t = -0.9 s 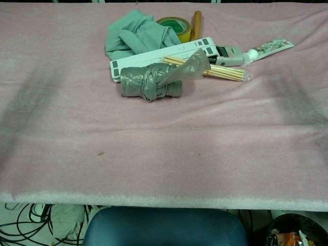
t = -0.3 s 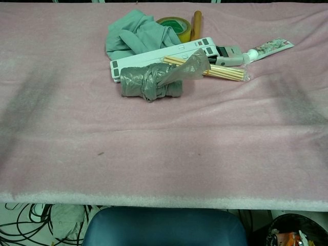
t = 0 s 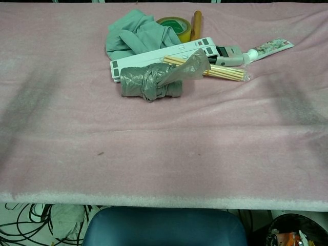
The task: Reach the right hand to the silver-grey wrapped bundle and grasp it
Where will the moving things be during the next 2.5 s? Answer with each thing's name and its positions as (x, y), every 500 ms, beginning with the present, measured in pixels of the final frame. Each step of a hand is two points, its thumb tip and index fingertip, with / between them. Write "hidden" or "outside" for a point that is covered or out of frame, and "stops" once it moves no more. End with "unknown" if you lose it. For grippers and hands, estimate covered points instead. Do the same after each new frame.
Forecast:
silver-grey wrapped bundle: (155, 81) (155, 81) (155, 81) (154, 83) (156, 71) (165, 24)
pack of wooden chopsticks: (206, 69) (206, 69) (206, 69) (206, 72) (206, 79) (206, 79)
right robot hand: outside (258, 69)/(279, 17) (174, 90)/(162, 27) (150, 98)/(137, 48) (146, 85)/(140, 55) (152, 41)/(146, 4)

